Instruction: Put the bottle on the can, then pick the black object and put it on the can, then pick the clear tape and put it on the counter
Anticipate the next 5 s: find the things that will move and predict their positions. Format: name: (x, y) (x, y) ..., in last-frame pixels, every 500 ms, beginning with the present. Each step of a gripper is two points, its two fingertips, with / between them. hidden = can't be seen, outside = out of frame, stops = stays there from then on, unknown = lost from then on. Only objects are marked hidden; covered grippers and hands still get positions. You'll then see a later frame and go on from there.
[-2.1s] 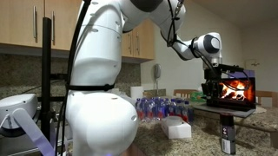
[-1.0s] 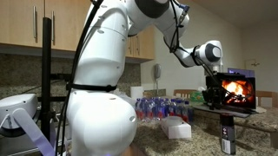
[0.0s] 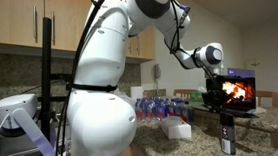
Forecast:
gripper: (218, 113)/(212, 113) (219, 113)/(212, 113) (220, 114)/(213, 114) (220, 114)/(213, 114) (219, 114)/(213, 114) (221, 113)/(211, 113) (223, 112)/(210, 112) (225, 103)/(211, 104) (211, 94)/(200, 95) (185, 97)/(177, 98) (173, 106)/(166, 107)

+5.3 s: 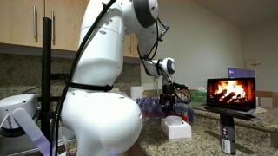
clear tape roll: (174, 120) (174, 120) (174, 120) (174, 120) (174, 121) (174, 121) (177, 122) (184, 125) (200, 128) (212, 142) (213, 151)
gripper: (171, 111)/(164, 111) (169, 118)/(160, 118) (172, 117)/(160, 119) (173, 117)/(161, 118) (170, 120)/(164, 120) (168, 121)/(166, 121) (167, 124)/(165, 124) (176, 125)/(174, 125) (191, 128)/(188, 127) (201, 140)/(198, 139) (205, 144)/(197, 142)

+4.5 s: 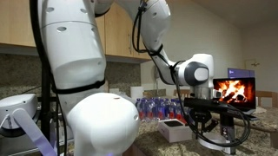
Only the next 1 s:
clear tape roll: (212, 141) (213, 150) (213, 153)
gripper: (201, 139)/(197, 139) (205, 145)/(198, 143) (207, 138)/(190, 135)

